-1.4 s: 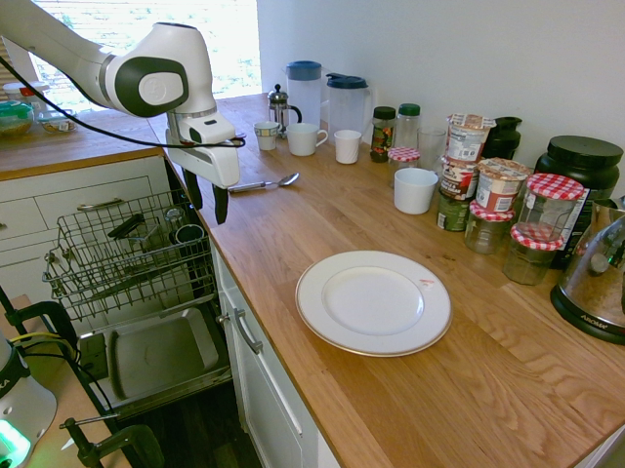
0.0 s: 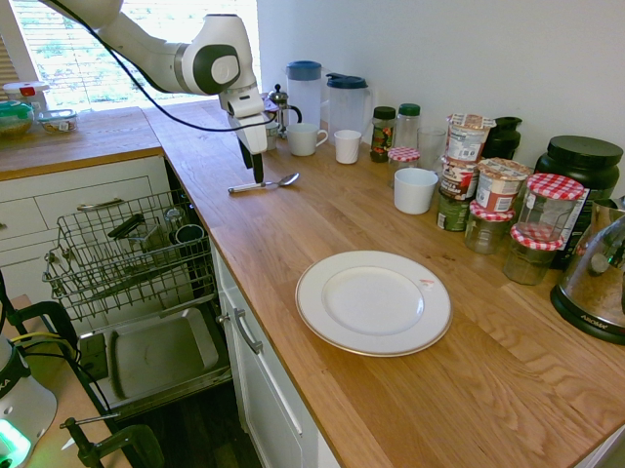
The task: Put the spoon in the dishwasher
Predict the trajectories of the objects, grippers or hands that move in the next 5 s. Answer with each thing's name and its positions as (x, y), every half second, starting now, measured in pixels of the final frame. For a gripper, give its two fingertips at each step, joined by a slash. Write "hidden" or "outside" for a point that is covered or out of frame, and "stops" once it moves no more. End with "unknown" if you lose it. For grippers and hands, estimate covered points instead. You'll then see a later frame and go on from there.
metal spoon: (266, 183) (266, 183) (266, 183) (266, 183) (266, 183) (266, 184) (266, 184) (263, 176) (226, 170) (198, 172) (159, 178)
gripper: (261, 180)/(252, 167) (273, 182)/(268, 169) (272, 187)/(268, 174) (271, 190)/(269, 178) (271, 191)/(269, 179) (271, 190)/(269, 181) (270, 188)/(269, 184) (268, 179)/(268, 179) (230, 168)/(230, 168) (202, 173)/(202, 172) (169, 177)/(169, 176)

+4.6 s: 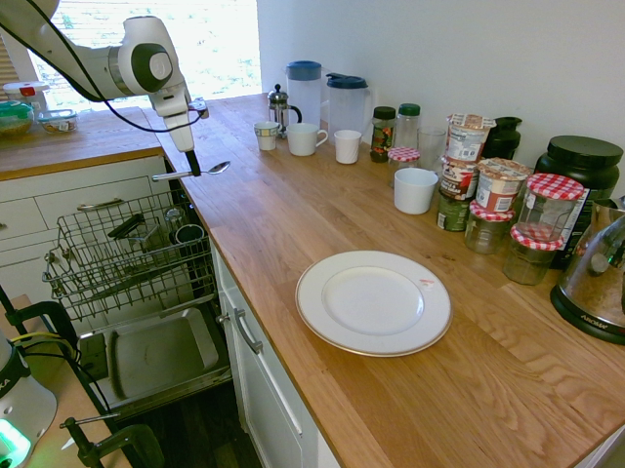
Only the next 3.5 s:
metal spoon: (192, 173) (151, 179) (136, 205) (122, 232) (122, 250) (125, 263) (127, 272) (128, 279)
gripper: (199, 172)/(199, 172) (158, 179)/(158, 178) (116, 199)/(116, 198) (117, 229)/(117, 229) (124, 250)/(124, 250) (130, 264)/(130, 263) (131, 265)/(130, 261) (119, 243)/(118, 234)

